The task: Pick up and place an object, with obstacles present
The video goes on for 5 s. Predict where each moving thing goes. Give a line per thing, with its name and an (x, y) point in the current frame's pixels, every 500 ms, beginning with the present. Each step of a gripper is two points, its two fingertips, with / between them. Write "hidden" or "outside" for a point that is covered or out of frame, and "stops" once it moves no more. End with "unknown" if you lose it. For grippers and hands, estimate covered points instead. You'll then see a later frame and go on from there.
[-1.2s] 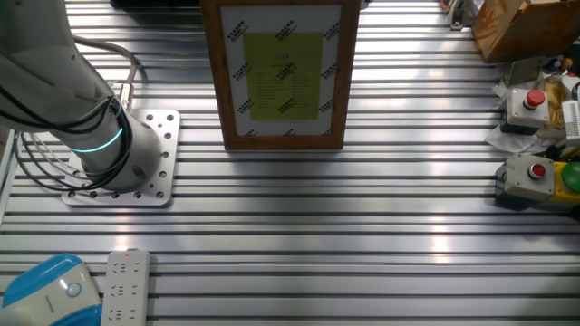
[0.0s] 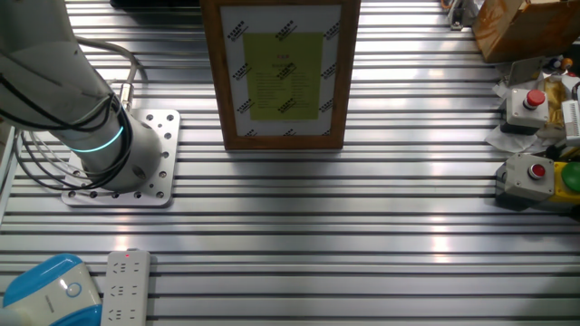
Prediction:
gripper: (334, 4)/(333, 13) (331, 13)/(331, 23) (331, 13)/(330, 23) (331, 13)/(330, 23) (331, 13)/(330, 22) (331, 13)/(330, 23) (331, 13)/(329, 23) (331, 14)/(329, 23) (332, 25)/(330, 35) (334, 29)/(333, 39) (338, 35)/(336, 45)

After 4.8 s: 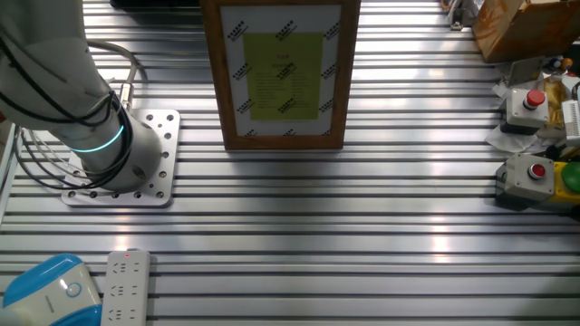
gripper: (336, 31)/(334, 41) (339, 37)/(337, 46) (341, 41)/(339, 51) (342, 44)/(340, 54) (341, 45)/(340, 54) (341, 45)/(339, 54) (341, 46)/(339, 56) (340, 41)/(338, 59) (338, 31)/(333, 50) (330, 24)/(327, 37) (328, 25)/(327, 34)

